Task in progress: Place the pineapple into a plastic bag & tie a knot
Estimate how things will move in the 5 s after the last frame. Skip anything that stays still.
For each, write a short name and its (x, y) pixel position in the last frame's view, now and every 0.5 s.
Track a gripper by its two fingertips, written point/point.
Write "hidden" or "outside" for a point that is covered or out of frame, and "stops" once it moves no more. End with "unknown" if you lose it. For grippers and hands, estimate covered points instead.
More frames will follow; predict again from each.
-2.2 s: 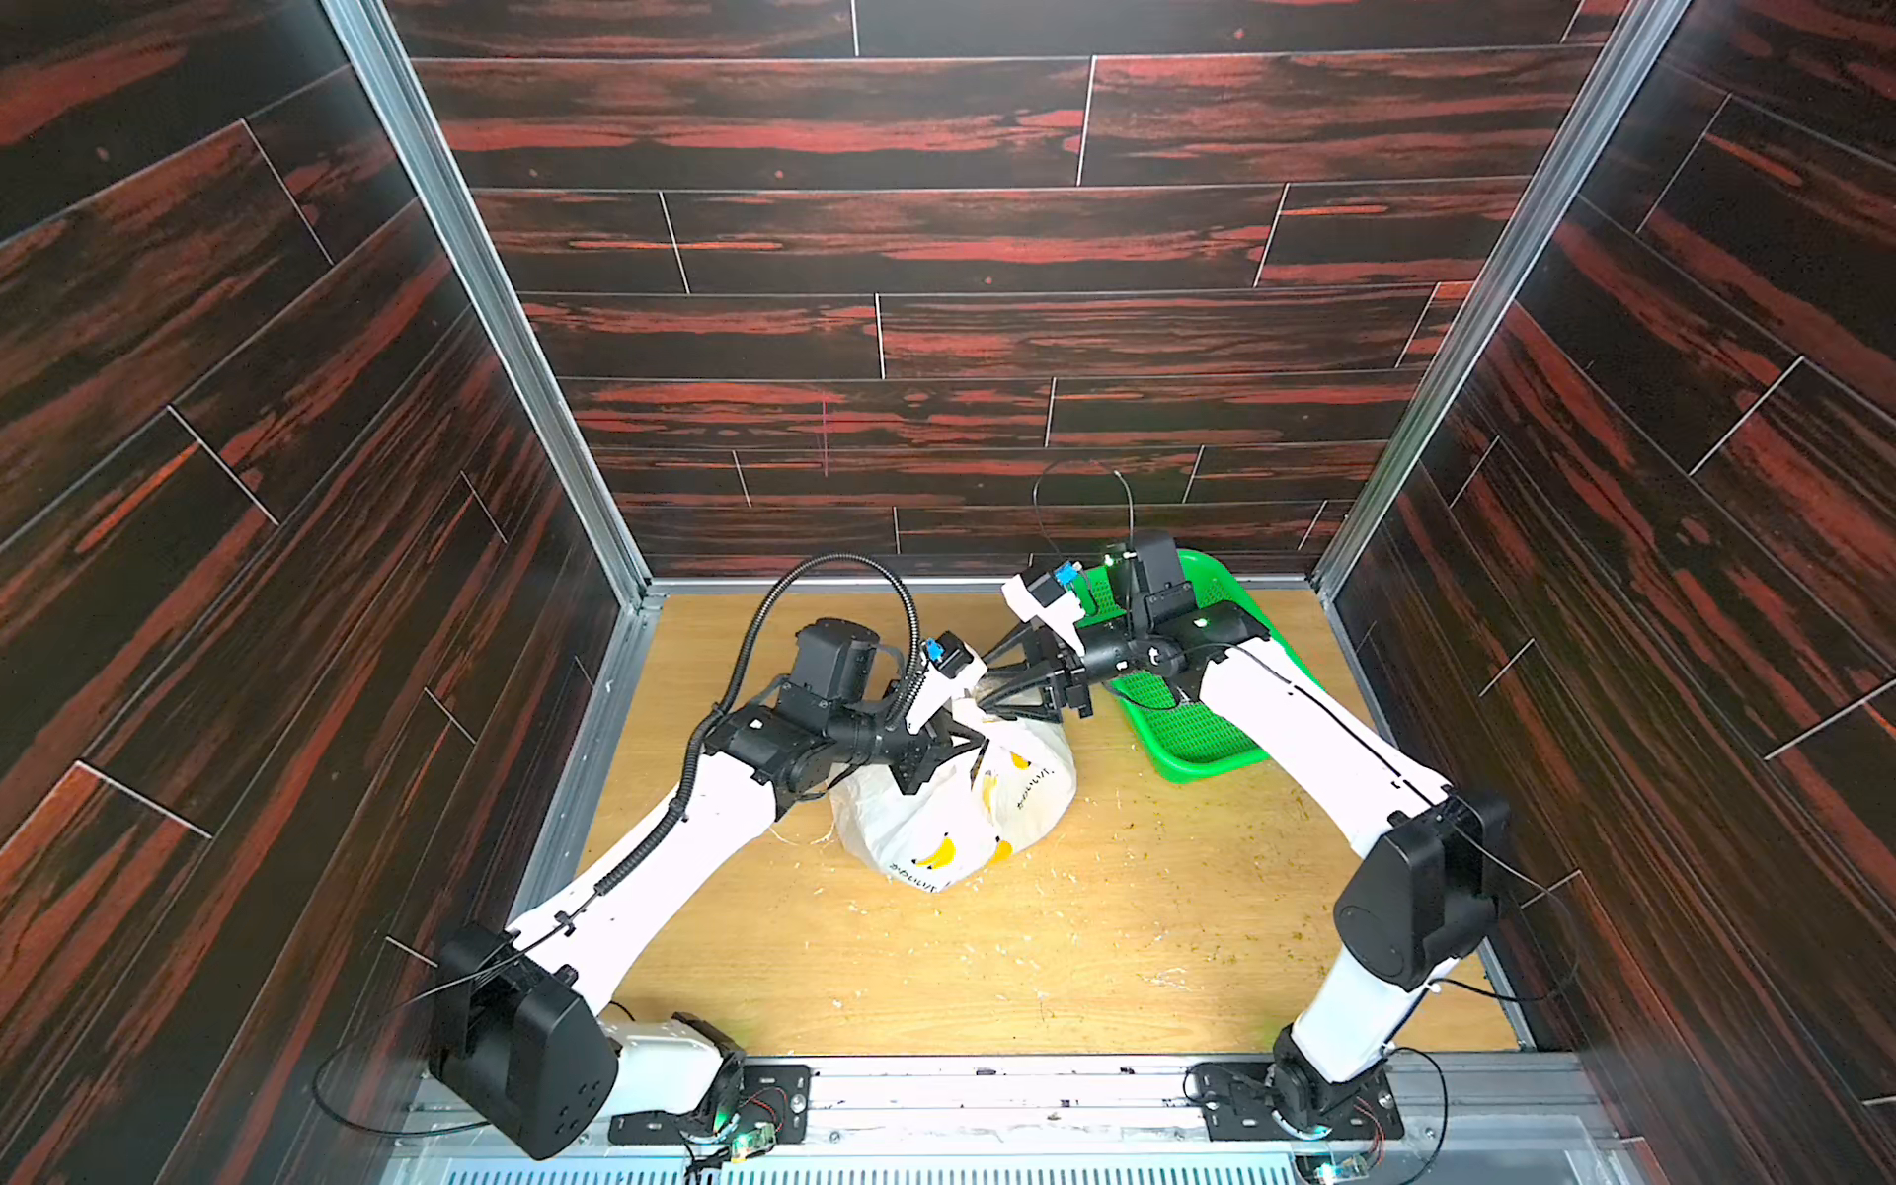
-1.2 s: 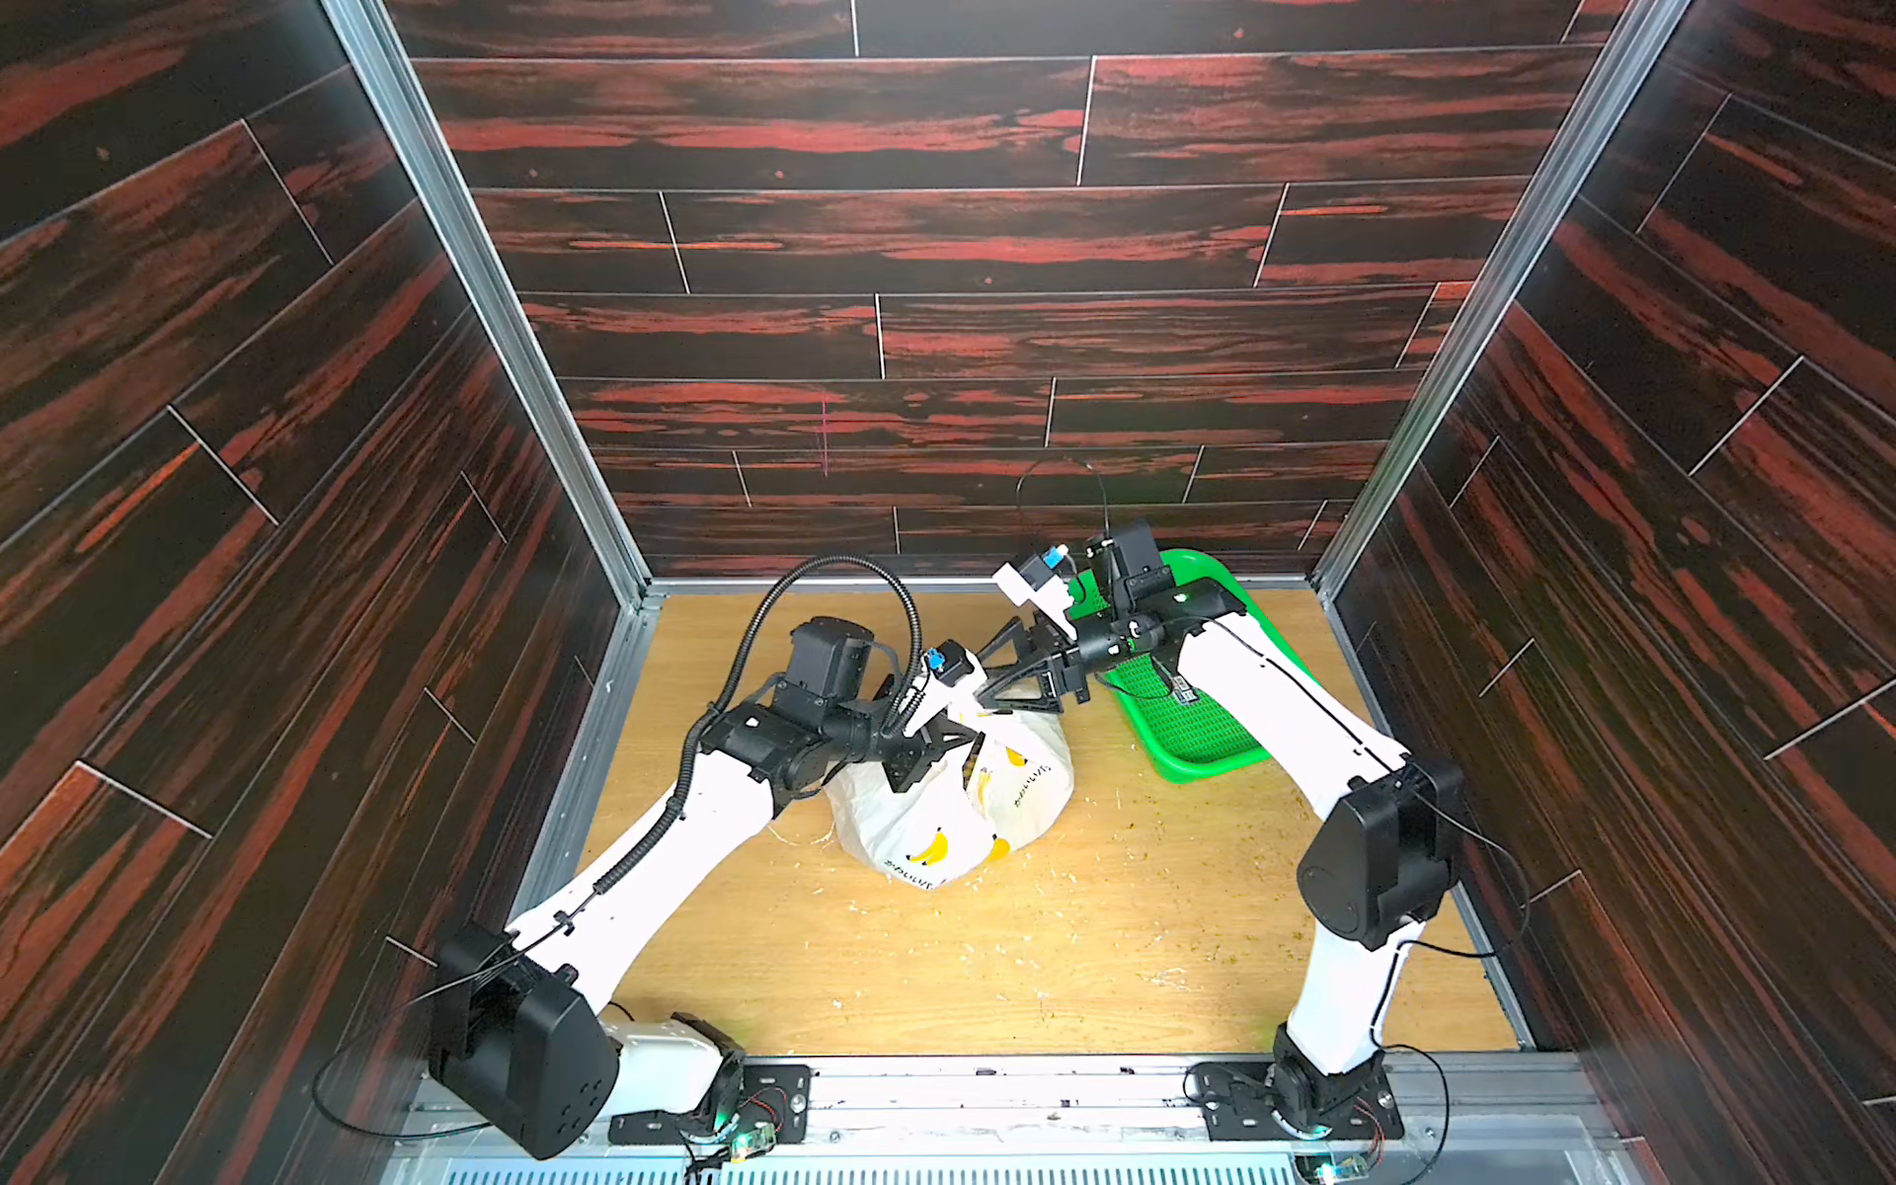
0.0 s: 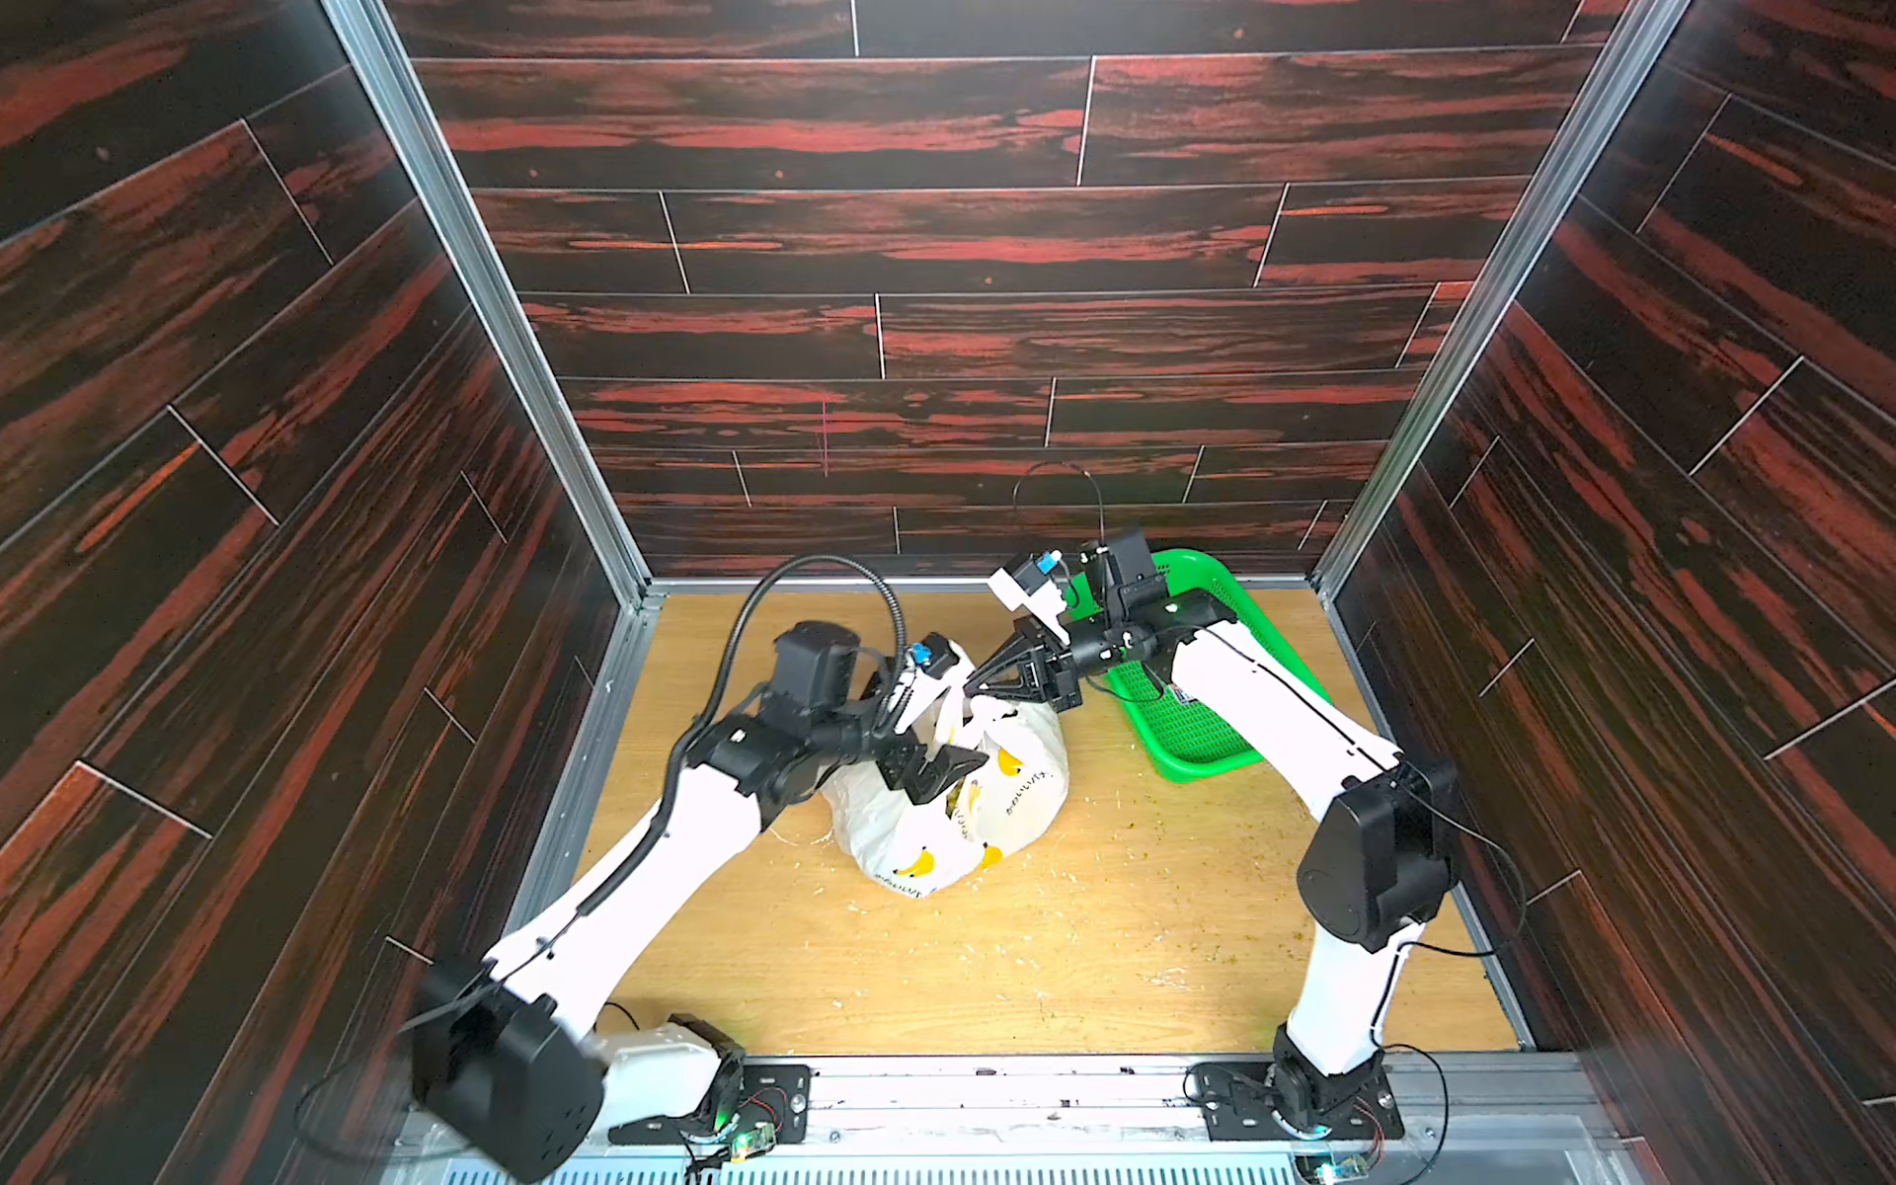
robot's left gripper: (946, 694)/(985, 759) (949, 679)/(998, 742) (971, 657)/(1006, 688) (976, 665)/(1007, 694) (986, 691)/(1001, 707) (977, 706)/(978, 707) (971, 704)/(972, 705) (966, 694)/(967, 695) stops
robot's right gripper: (966, 689)/(966, 689) (962, 673)/(962, 673) (962, 673)/(962, 672) (963, 675)/(963, 674) (963, 674)/(963, 674) (971, 657)/(971, 656) (987, 643)/(987, 643) (1003, 653)/(1003, 653) (1019, 705)/(1019, 705) (987, 759)/(987, 758) (955, 736)/(955, 736)

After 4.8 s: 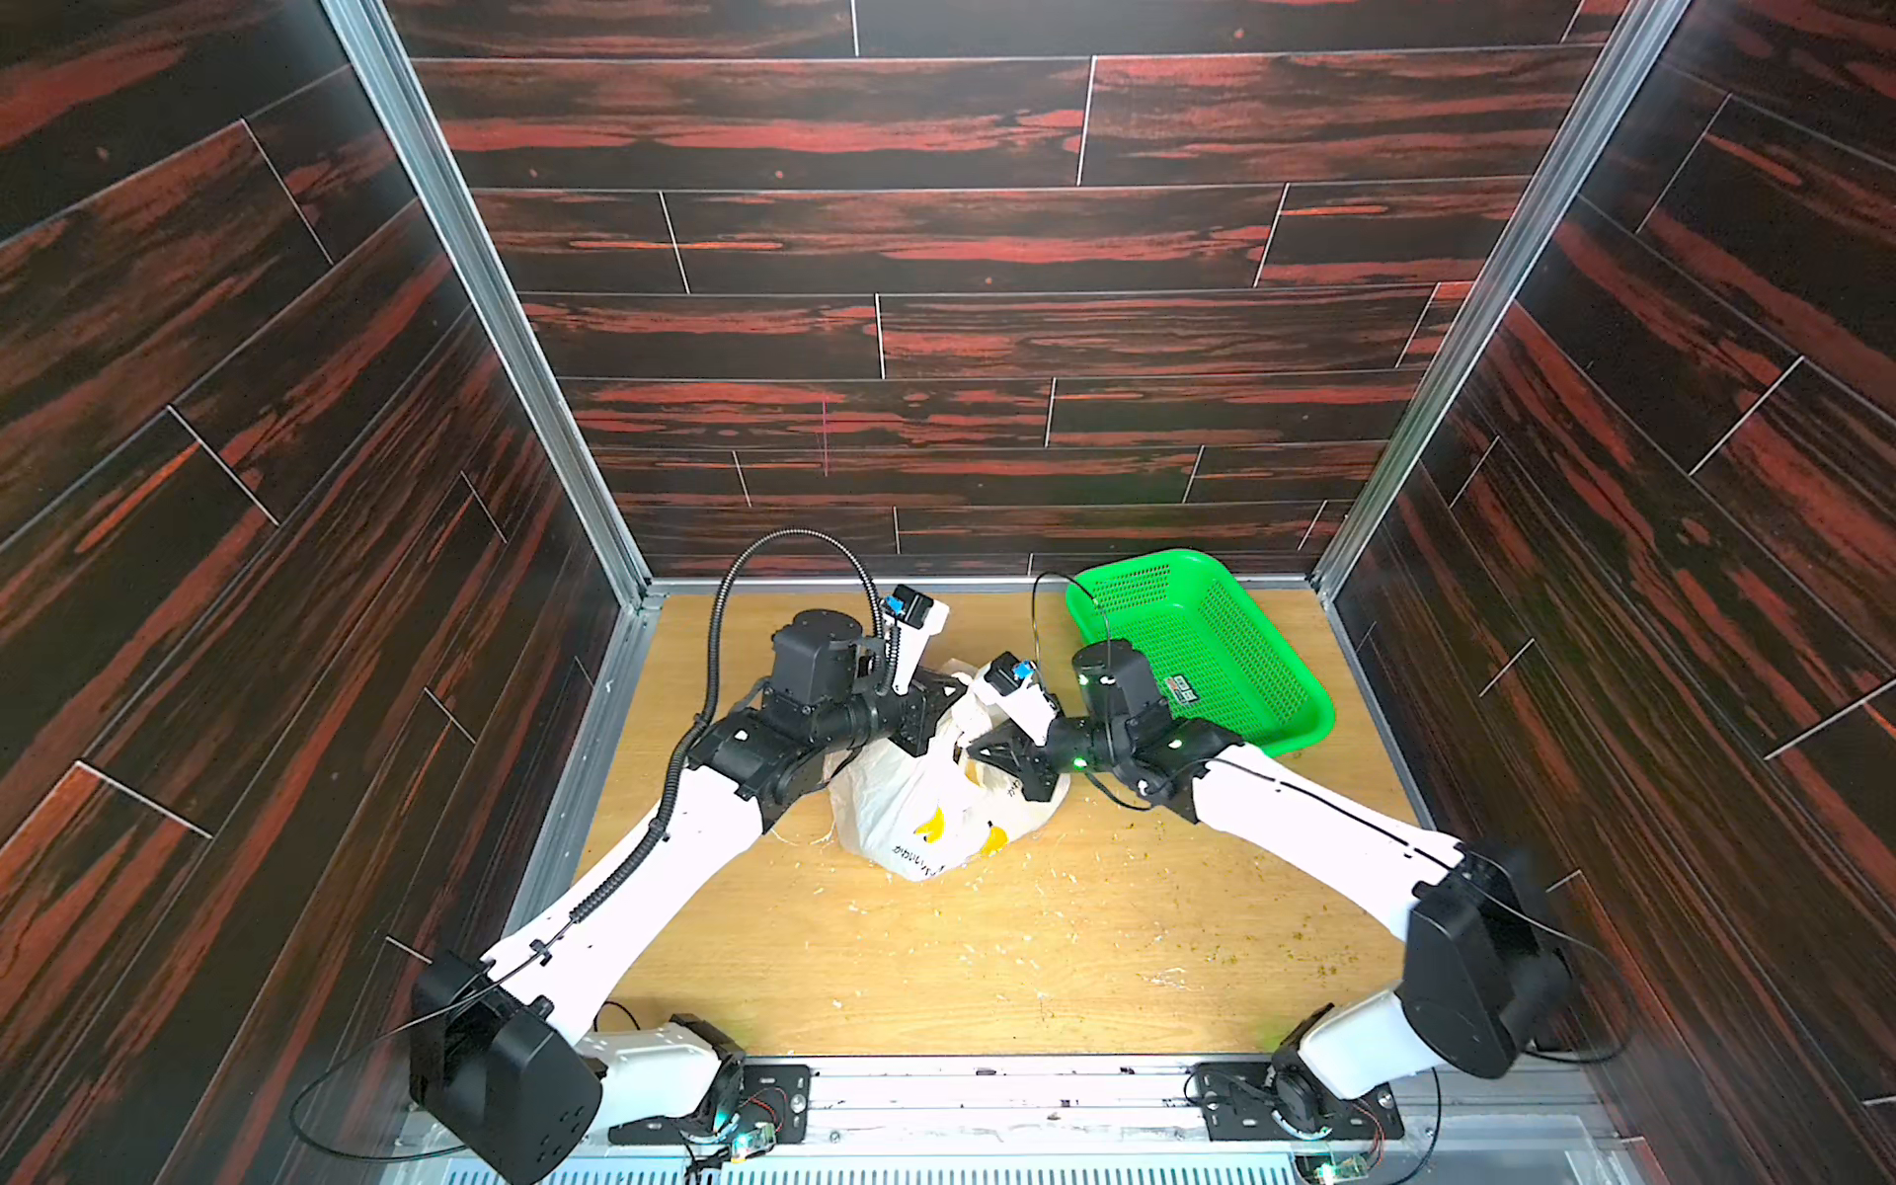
white plastic bag with banana print: (945, 776) (934, 770) (920, 764) (906, 758) (897, 758) (895, 758) (898, 762) (906, 773) stops
robot's left gripper: (964, 686)/(965, 686) (957, 711)/(958, 711) (950, 770)/(951, 770) (897, 755)/(930, 785) (849, 647)/(888, 668) (852, 685)/(885, 715) (877, 731)/(877, 732) (921, 768)/(922, 769) (935, 786)/(940, 791) (845, 699)/(866, 719) (869, 677)/(883, 708)
robot's right gripper: (968, 752)/(969, 752) (927, 711)/(927, 711) (898, 704)/(898, 704) stops

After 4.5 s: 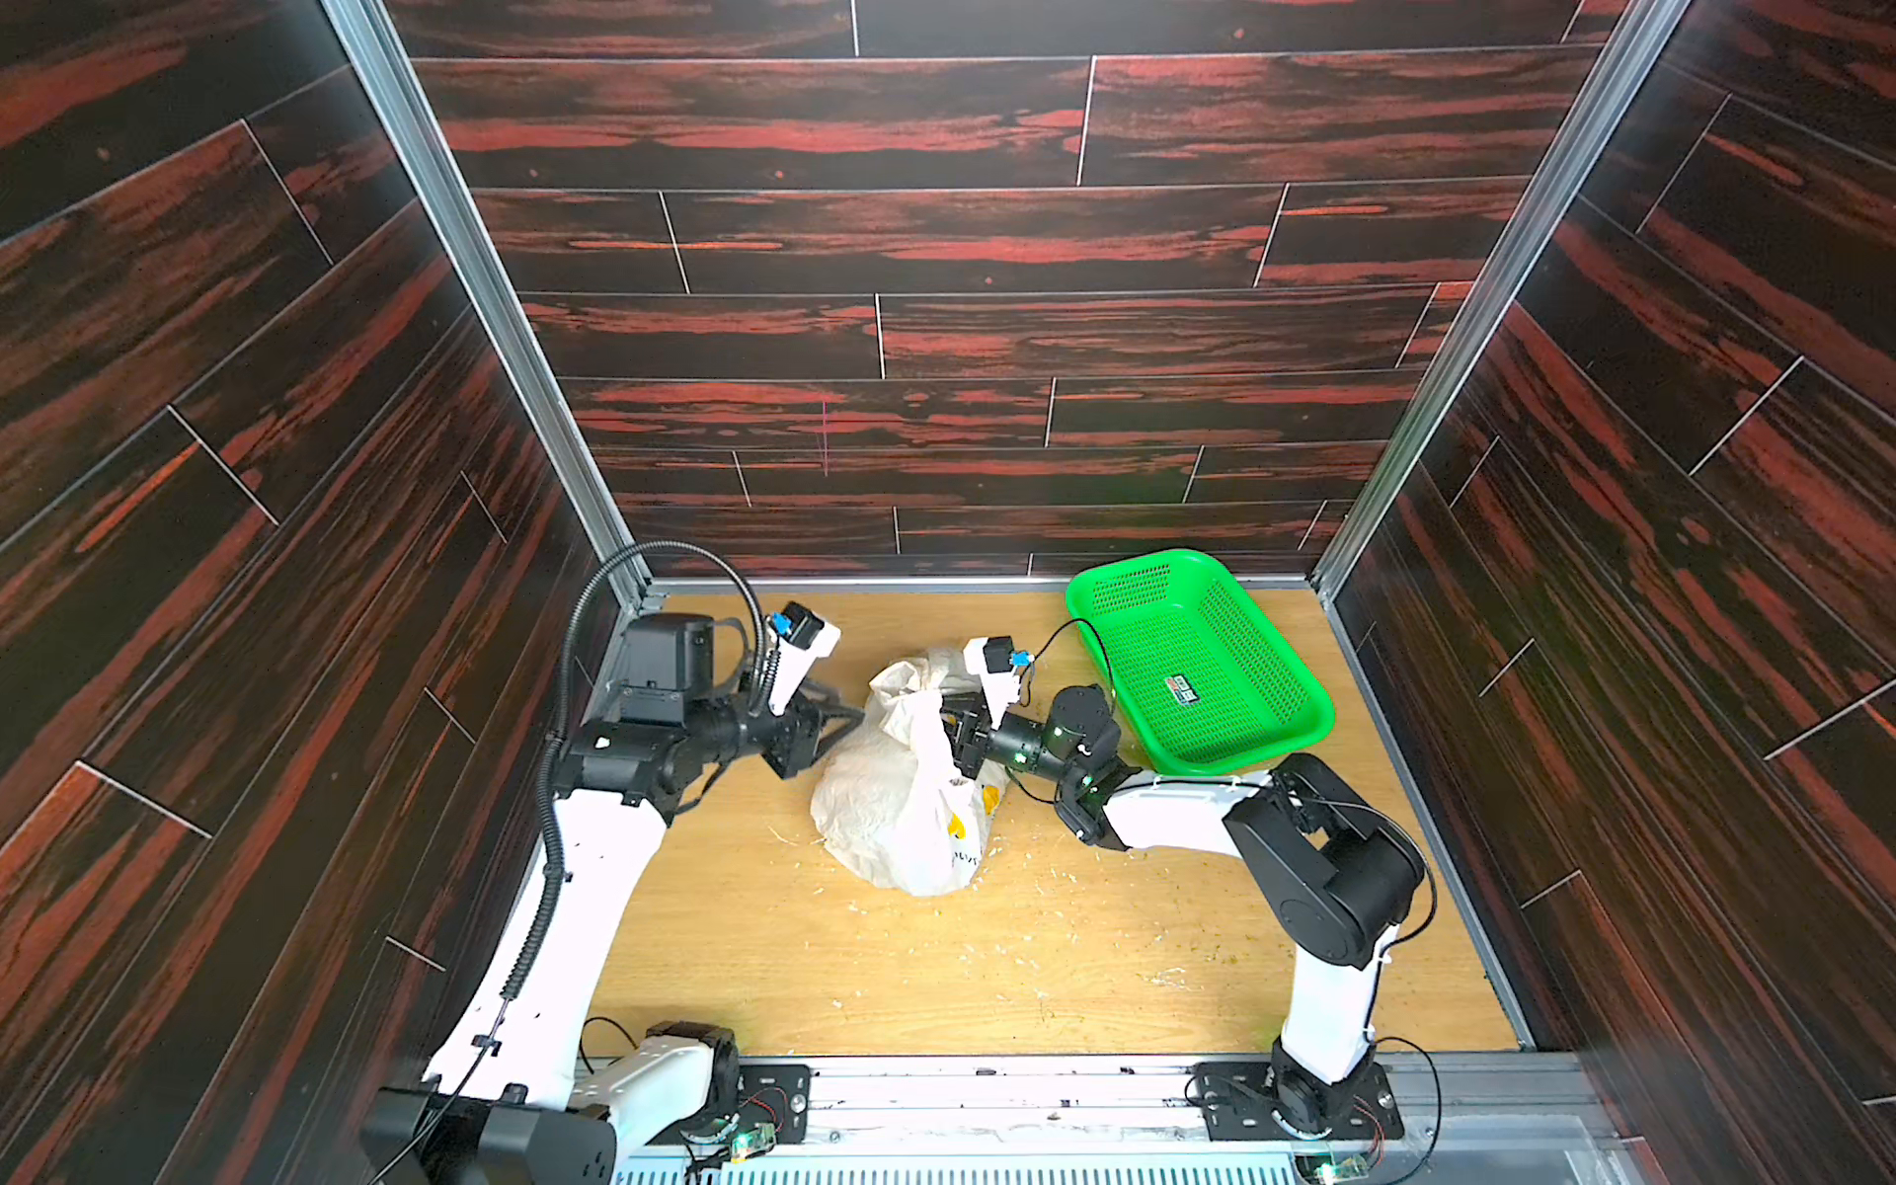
robot's left gripper: (845, 699)/(866, 719) (869, 677)/(883, 708) (885, 694)/(891, 717) (893, 704)/(893, 706) (907, 760)/(907, 761) (909, 748)/(910, 753) (858, 688)/(881, 719) (876, 700)/(889, 687) (889, 692)/(894, 681) (886, 709)/(894, 696) (898, 701)/(904, 694)

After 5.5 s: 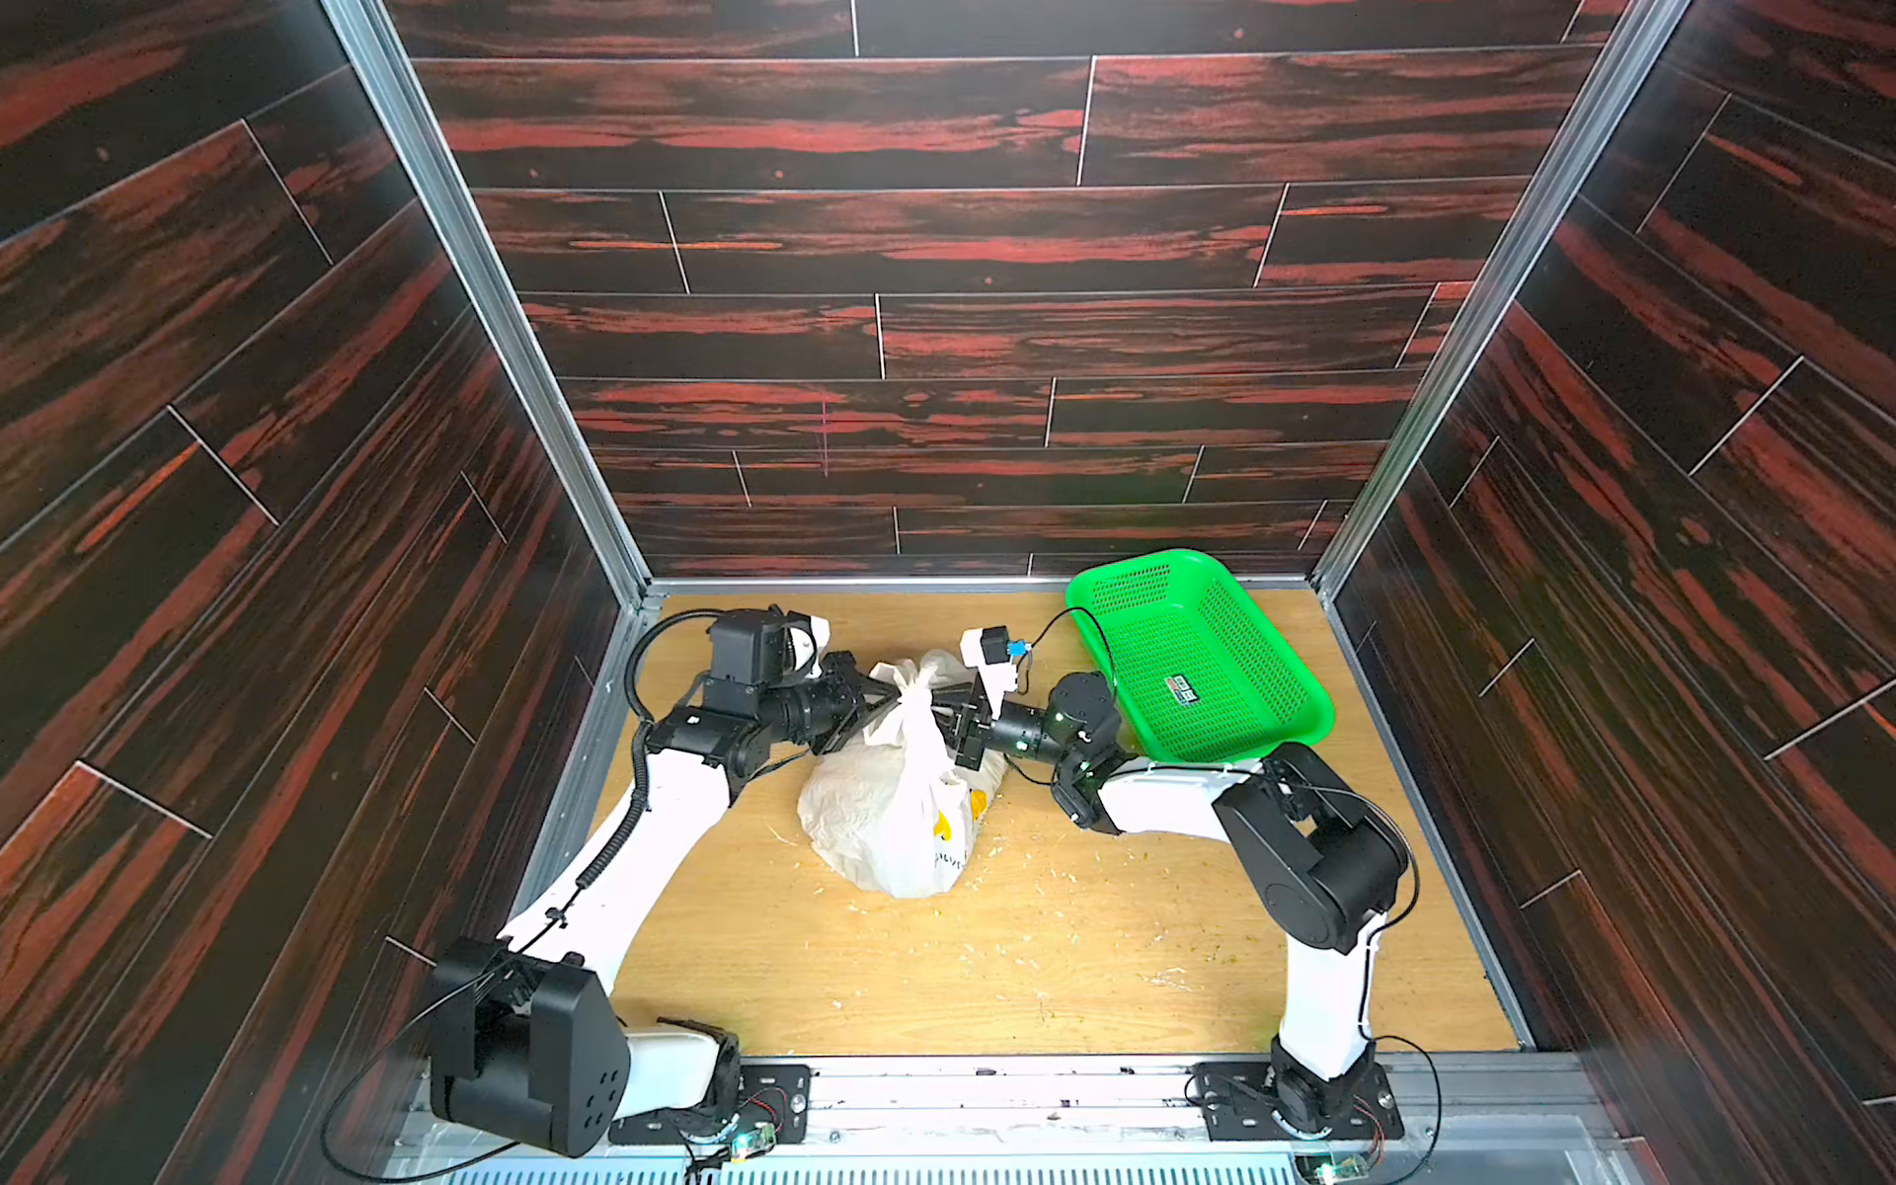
robot's right gripper: (901, 703)/(902, 702) (907, 718)/(920, 694) (936, 732)/(952, 706) (941, 646)/(963, 651) (922, 693)/(950, 713) (962, 761)/(979, 742) (938, 760)/(949, 734) (930, 766)/(936, 746) (933, 777)/(938, 758) (936, 768)/(936, 768) (957, 749)/(957, 749)

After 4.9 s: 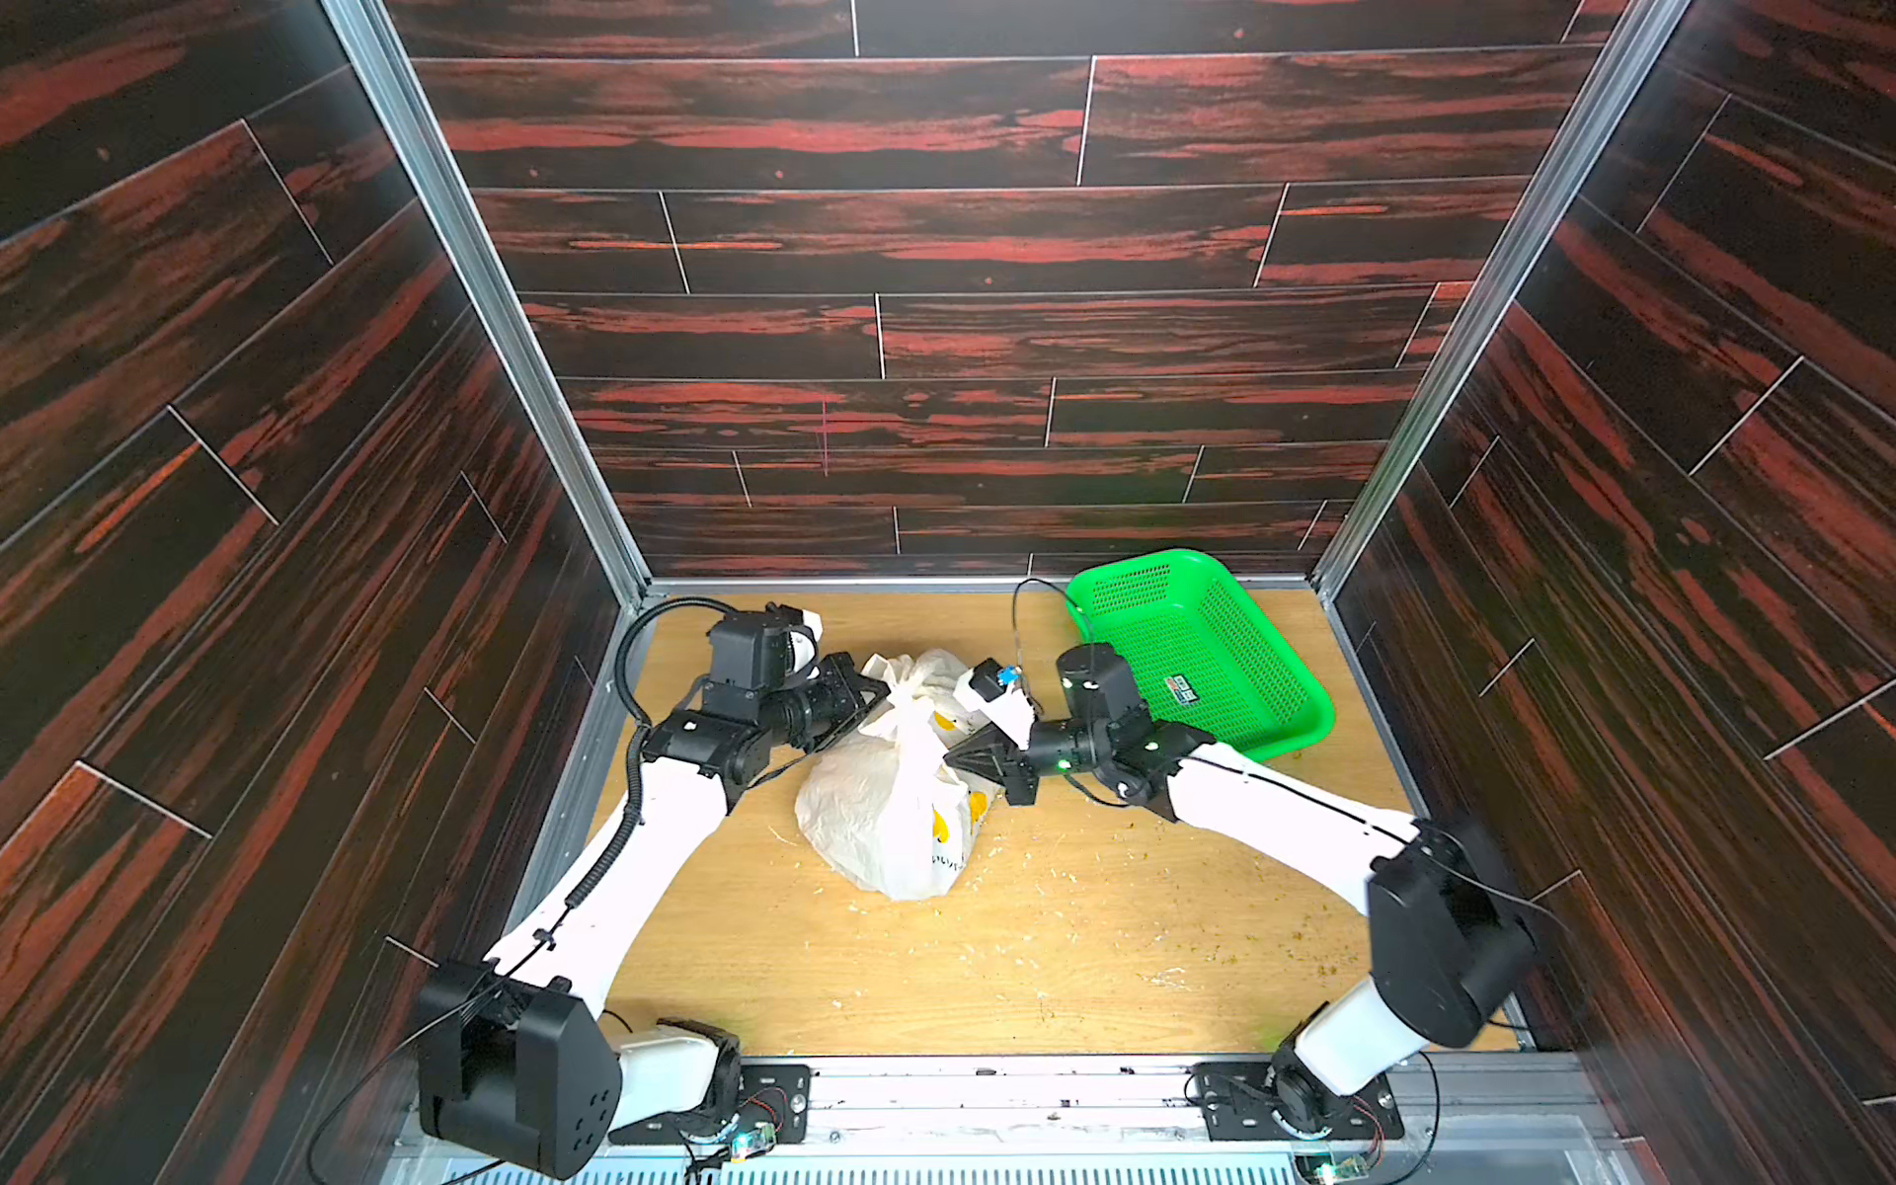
robot's right gripper: (946, 759)/(946, 758) (974, 746)/(974, 745) (970, 740)/(975, 733) (944, 762)/(955, 734) (930, 785)/(935, 749) (926, 785)/(930, 758) (923, 765)/(923, 764) (949, 769)/(949, 769) (963, 743)/(963, 743) (966, 720)/(966, 720) (986, 713)/(986, 713)

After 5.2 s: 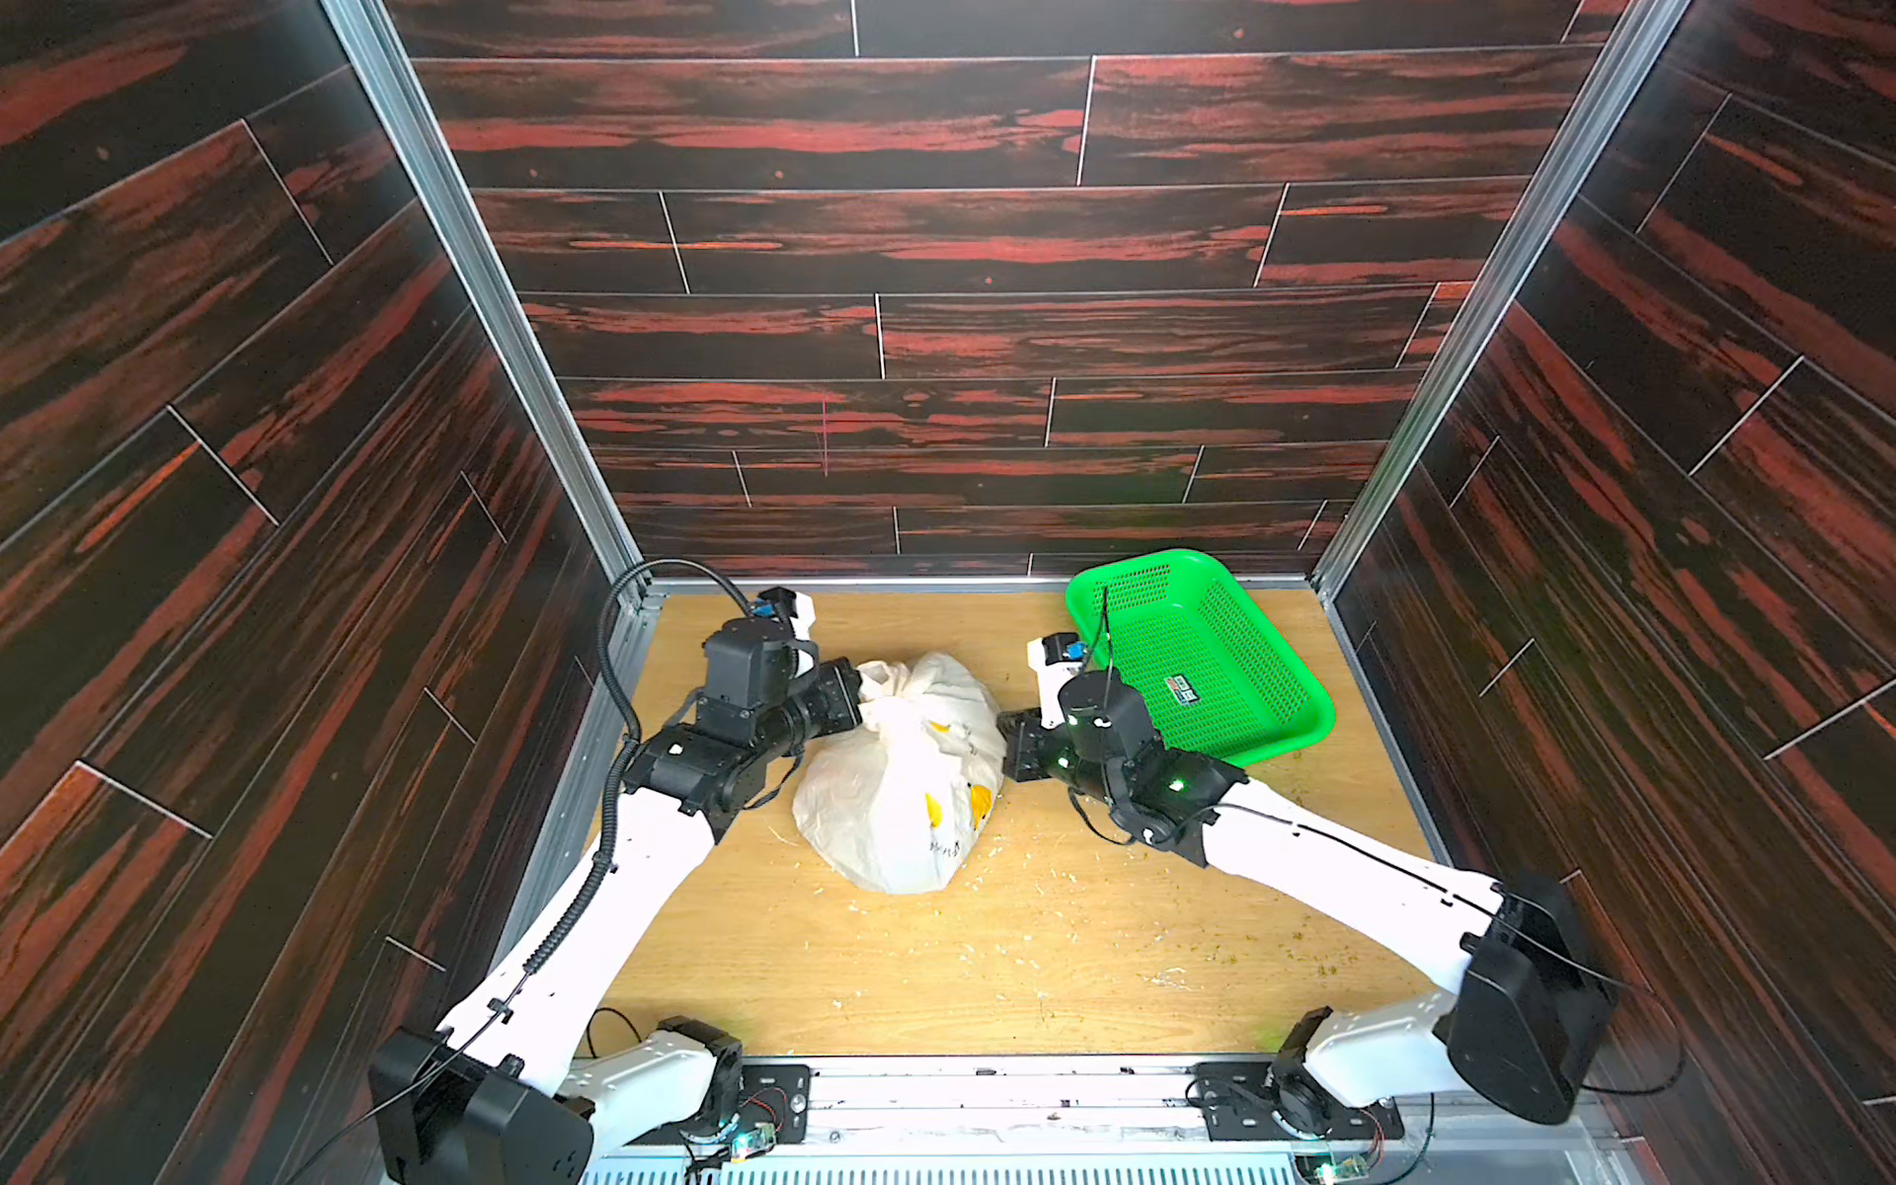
robot's right gripper: (998, 721)/(999, 721) (965, 738)/(984, 734) (933, 739)/(944, 721) (925, 756)/(931, 735) (956, 744)/(963, 724) (936, 766)/(943, 740) (943, 783)/(949, 752) (927, 786)/(933, 755) (917, 760)/(918, 755) (947, 728)/(947, 728) (968, 709)/(968, 709)

